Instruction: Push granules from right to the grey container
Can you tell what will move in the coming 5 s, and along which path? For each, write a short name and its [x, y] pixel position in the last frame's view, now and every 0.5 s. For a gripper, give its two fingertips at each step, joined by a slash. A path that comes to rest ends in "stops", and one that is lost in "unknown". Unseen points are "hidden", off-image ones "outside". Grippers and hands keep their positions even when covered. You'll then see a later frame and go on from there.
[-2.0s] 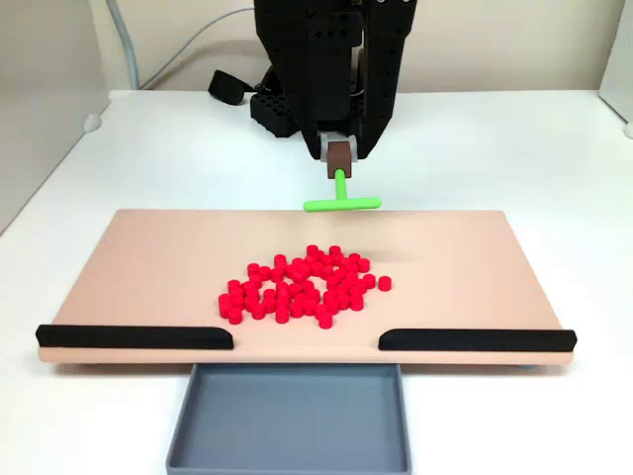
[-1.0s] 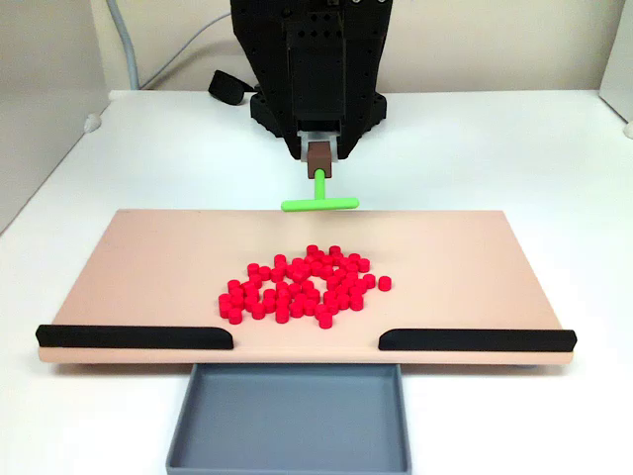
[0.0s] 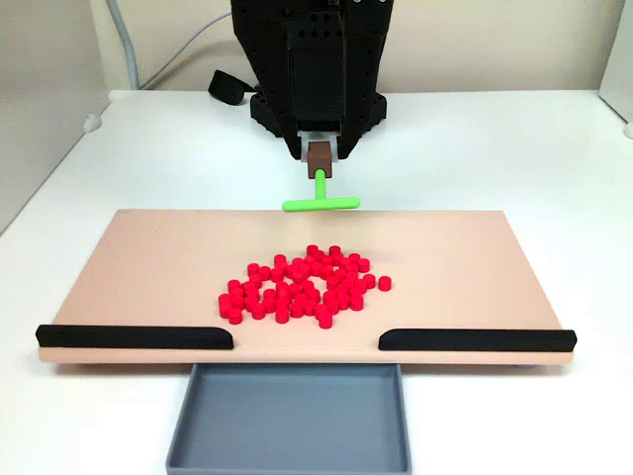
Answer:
green T-shaped pusher with brown handle: [320, 181] [322, 181] [316, 181] [305, 181] [294, 181] [261, 177] [214, 168] [173, 186] [151, 224] [144, 260] [150, 272]
gripper: [304, 152]/[319, 152] [304, 152]/[319, 152] [304, 152]/[319, 152] [304, 153]/[319, 152] [273, 153]/[287, 151] [228, 151]/[242, 148] [174, 153]/[185, 148] [135, 178]/[144, 172] [87, 213]/[98, 205] [87, 254]/[97, 245] [100, 270]/[110, 261]

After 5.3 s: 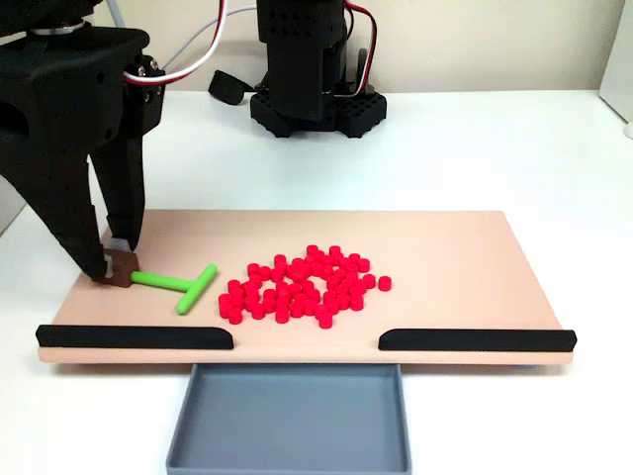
green T-shaped pusher with brown handle: [153, 279] [159, 282] [165, 285] [170, 286] [177, 287] [183, 287] [188, 288] [192, 289] [195, 289] stops
gripper: [103, 273]/[113, 264] [113, 280]/[122, 270] [116, 282]/[125, 273] [122, 284]/[131, 275] [124, 285]/[133, 275] [132, 285]/[140, 275] [137, 286]/[145, 277] [144, 288]/[151, 278] [145, 288]/[153, 278] stops

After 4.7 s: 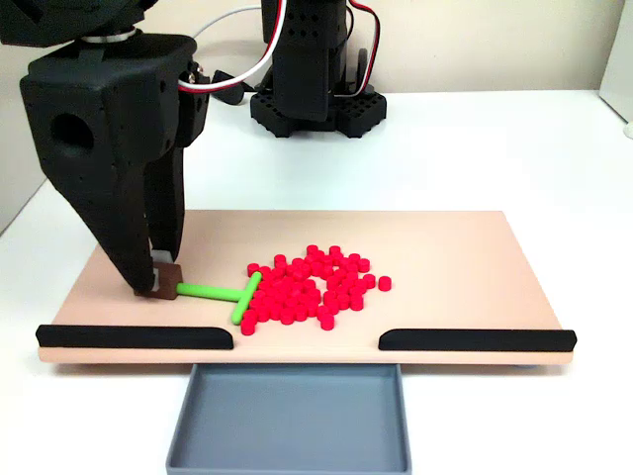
green T-shaped pusher with brown handle: [200, 290] [200, 290] [201, 290] [203, 291] [203, 292] [203, 294] [203, 295] [211, 297] [215, 299] [212, 293] [192, 218]
gripper: [150, 289]/[157, 279] [150, 289]/[157, 279] [151, 289]/[159, 279] [153, 290]/[160, 280] [149, 289]/[157, 279] [148, 289]/[157, 279] [153, 290]/[163, 280] [160, 291]/[170, 281] [165, 292]/[175, 282] [165, 291]/[175, 282] [118, 194]/[134, 190]

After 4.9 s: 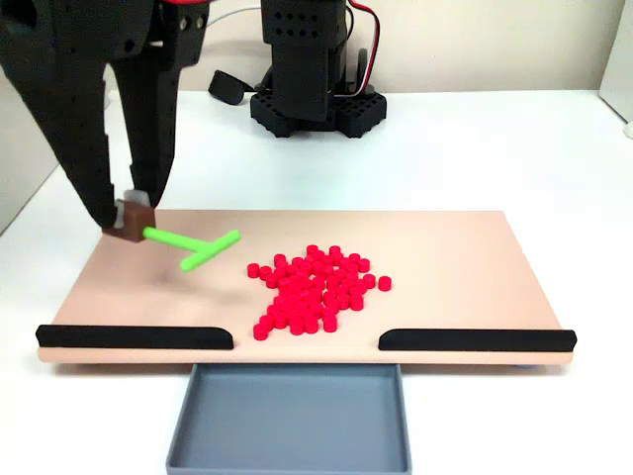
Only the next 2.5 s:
green T-shaped pusher with brown handle: [169, 237] [254, 168] [313, 161] [326, 161] [321, 168] [316, 175]
gripper: [115, 231]/[128, 224] [217, 142]/[233, 141] [288, 132]/[304, 132] [307, 131]/[322, 131] [297, 146]/[312, 146] [301, 145]/[316, 145]

